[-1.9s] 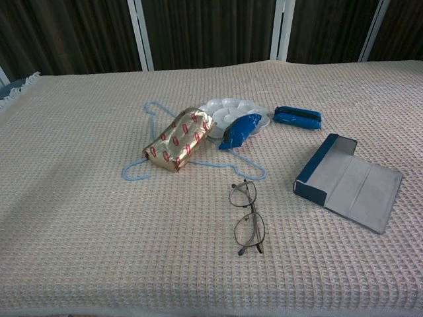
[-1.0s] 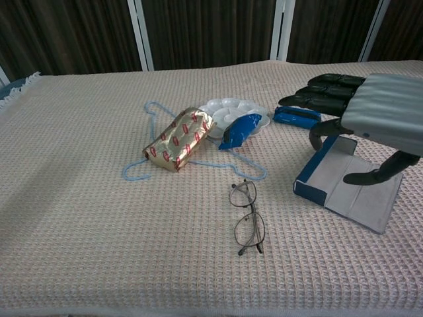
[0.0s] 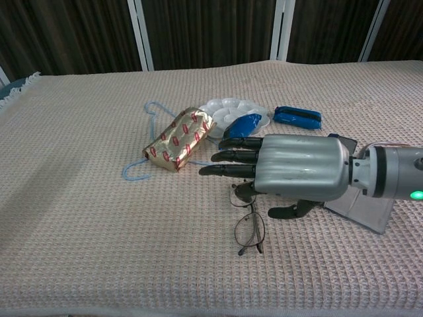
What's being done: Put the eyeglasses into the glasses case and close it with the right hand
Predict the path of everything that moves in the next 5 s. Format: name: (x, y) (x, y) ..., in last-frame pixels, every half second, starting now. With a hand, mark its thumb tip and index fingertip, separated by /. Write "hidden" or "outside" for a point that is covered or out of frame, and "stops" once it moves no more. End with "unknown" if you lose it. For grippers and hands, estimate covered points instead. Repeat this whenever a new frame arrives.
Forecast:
wire-frame eyeglasses: (248, 217) (246, 216) (252, 212) (252, 193) (312, 148) (344, 157) (331, 168) (340, 159) (346, 165) (330, 169) (331, 169)
right robot hand: (269, 213)/(250, 201) (261, 219)/(241, 208) (256, 216)/(259, 209) (255, 199)/(260, 192) (315, 155)/(322, 147) (347, 162)/(353, 156) (332, 177)/(337, 170) (341, 166)/(346, 160) (347, 170)/(352, 164) (344, 176)/(331, 160) (355, 169)/(313, 138)

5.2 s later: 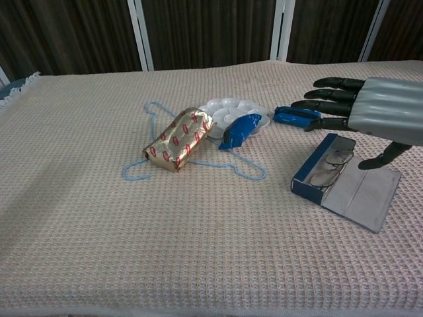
wire-frame eyeglasses: (331, 169) (331, 169) (319, 166) (320, 166) (321, 166) (321, 166) (321, 166) (318, 165) (314, 164) (308, 161) (307, 160)
dark blue glasses case: (345, 181) (345, 181) (340, 178) (340, 178) (340, 178) (340, 178) (340, 178) (338, 177) (333, 174) (325, 168) (322, 166)
right robot hand: (360, 166)/(305, 129) (346, 170)/(289, 139) (321, 162)/(268, 131) (333, 167)/(284, 133) (388, 187)/(352, 152) (399, 201)/(370, 169) (387, 199)/(362, 178) (382, 197)/(361, 180) (376, 193)/(357, 176) (364, 182)/(349, 170) (356, 181)/(346, 168)

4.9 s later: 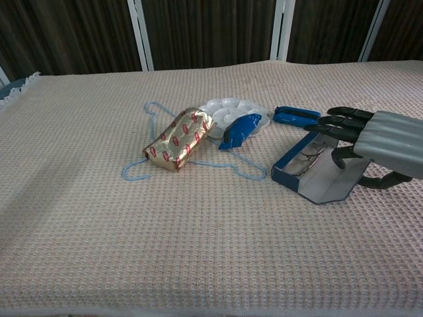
wire-frame eyeglasses: (307, 160) (306, 160) (303, 155) (307, 162) (320, 181) (326, 183) (323, 176) (329, 172) (334, 168) hidden hidden
dark blue glasses case: (322, 166) (321, 166) (320, 160) (324, 168) (340, 188) (342, 184) (332, 174) (338, 169) (341, 161) (347, 155) (348, 151)
right robot hand: (356, 180)/(343, 167) (354, 185)/(356, 172) (350, 182)/(355, 172) (355, 189)/(361, 178) (372, 212)/(380, 200) (368, 204)/(383, 193) (344, 182)/(360, 173) (332, 166)/(343, 158) (331, 152)/(338, 144) (338, 143)/(341, 132) (341, 142)/(338, 131)

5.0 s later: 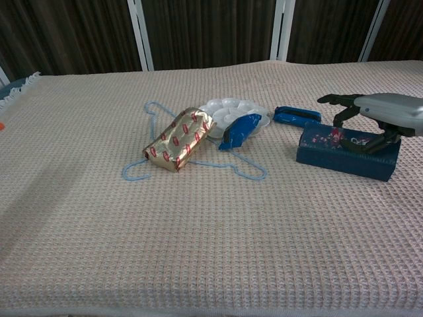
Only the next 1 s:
right robot hand: (341, 142)/(338, 131) (342, 135)/(336, 131) (348, 137)/(338, 131)

